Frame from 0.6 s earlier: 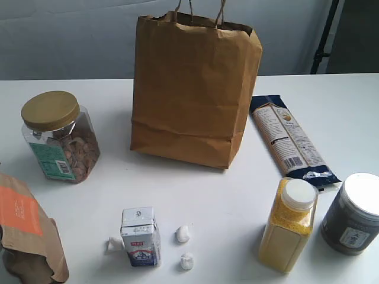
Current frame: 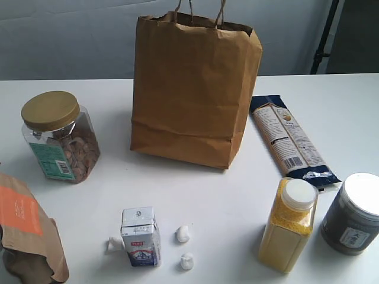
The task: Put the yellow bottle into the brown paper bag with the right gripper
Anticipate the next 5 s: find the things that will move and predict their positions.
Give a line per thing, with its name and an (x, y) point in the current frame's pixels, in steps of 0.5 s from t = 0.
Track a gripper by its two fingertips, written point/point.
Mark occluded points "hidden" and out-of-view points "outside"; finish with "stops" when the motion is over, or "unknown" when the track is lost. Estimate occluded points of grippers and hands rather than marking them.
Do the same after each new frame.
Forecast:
yellow bottle with white cap: (288, 225) (288, 225) (288, 225) (293, 205) (296, 155) (271, 103) (247, 51) (232, 20) hidden hidden hidden
brown paper bag with handles: (194, 91) (194, 91) (194, 91) (194, 91) (193, 91) (192, 92) (191, 93) (189, 93) (186, 94) (186, 94) (191, 93)
robot's right gripper: outside (323, 135)/(349, 147) (270, 184)/(321, 205) (260, 201)/(298, 213) (309, 108)/(351, 117) outside outside (206, 8)/(231, 15) (197, 20)/(221, 26) (195, 9)/(222, 17) outside

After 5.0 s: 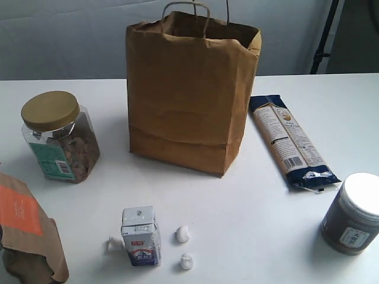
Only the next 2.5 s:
robot's right gripper: outside (374, 72)/(374, 72) outside outside outside outside

